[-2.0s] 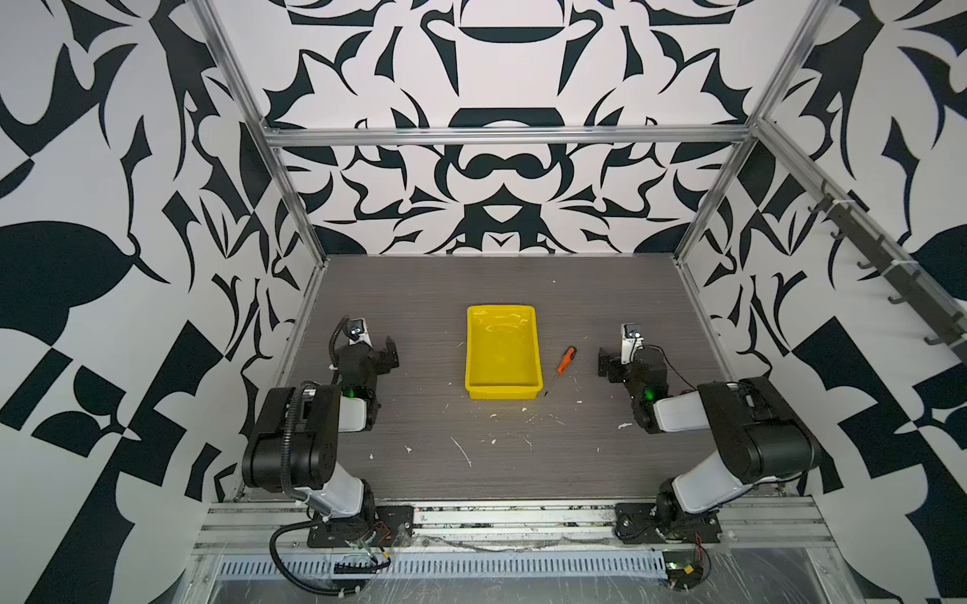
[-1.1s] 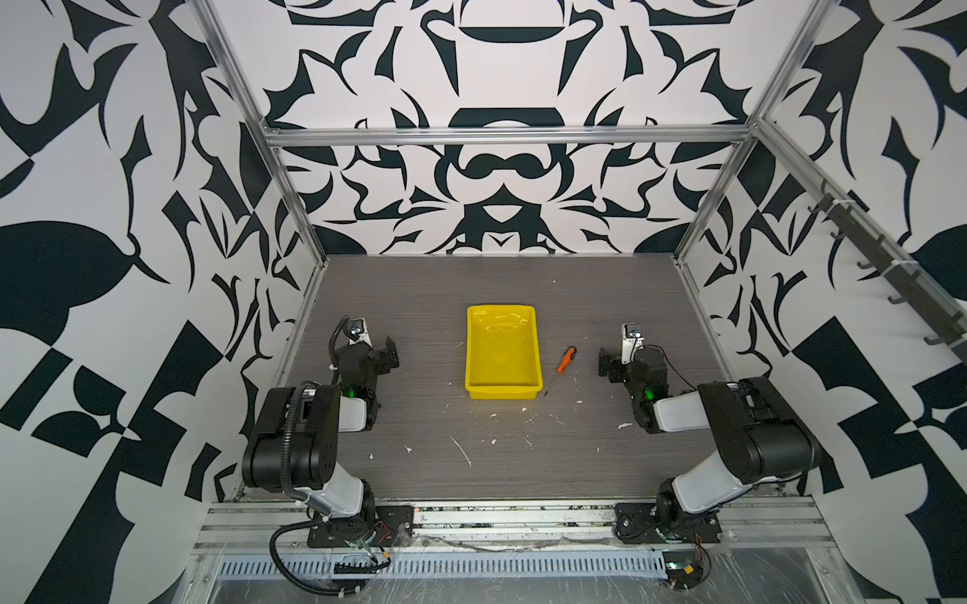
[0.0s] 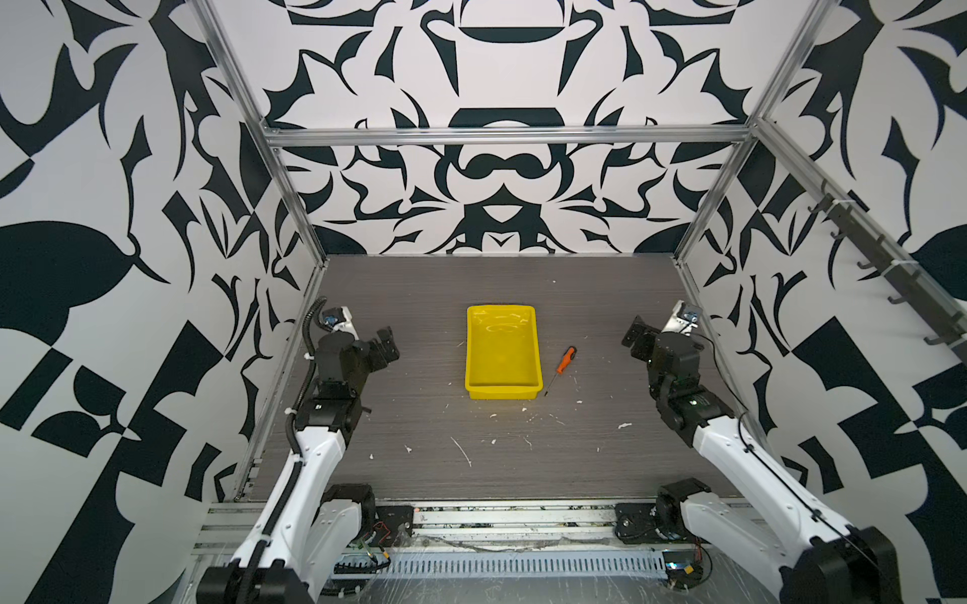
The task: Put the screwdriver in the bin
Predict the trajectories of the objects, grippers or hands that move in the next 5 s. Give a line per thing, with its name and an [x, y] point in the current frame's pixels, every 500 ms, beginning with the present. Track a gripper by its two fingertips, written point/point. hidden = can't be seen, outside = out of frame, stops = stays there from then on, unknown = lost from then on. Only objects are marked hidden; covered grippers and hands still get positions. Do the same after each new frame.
orange-handled screwdriver: [562, 367] [562, 367] [562, 367] [562, 367] [562, 367] [568, 370] [577, 355] [540, 339] [512, 344] [501, 353] [499, 352]
robot's left gripper: [350, 342]/[389, 329] [342, 380]/[378, 357] [337, 397]/[370, 368] [332, 404]/[363, 372] [332, 408]/[362, 375] [332, 413]/[362, 380] [335, 411]/[363, 379] [340, 412]/[369, 380] stops
robot's right gripper: [638, 318]/[679, 335] [621, 360]/[653, 376] [569, 354]/[591, 365] [563, 351]/[582, 364] [558, 361]/[572, 370] [566, 368]/[572, 371] [583, 355]/[587, 357] [538, 328]/[543, 329] [506, 342]/[510, 343] [499, 357]/[503, 358] [495, 355]/[499, 356]

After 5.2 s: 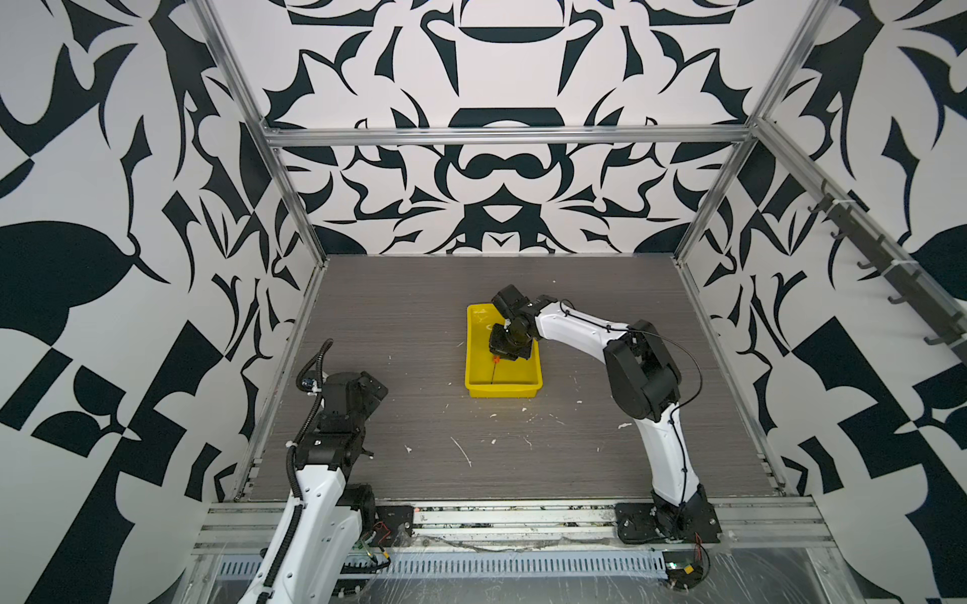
robot's left gripper: [343, 410]/[372, 378] [343, 410]/[372, 379] [345, 412]/[374, 380] [348, 414]/[376, 383] [352, 414]/[380, 383] [355, 411]/[383, 380] [357, 403]/[386, 375] [327, 363]/[366, 344] [338, 353]/[378, 344] [339, 344]/[376, 334] [345, 343]/[383, 335]
robot's right gripper: [496, 355]/[499, 356] [489, 344]/[494, 346] [495, 326]/[506, 329] [552, 334]/[590, 333] [581, 362]/[621, 350] [603, 359]/[642, 353] [617, 344]/[656, 346] stops

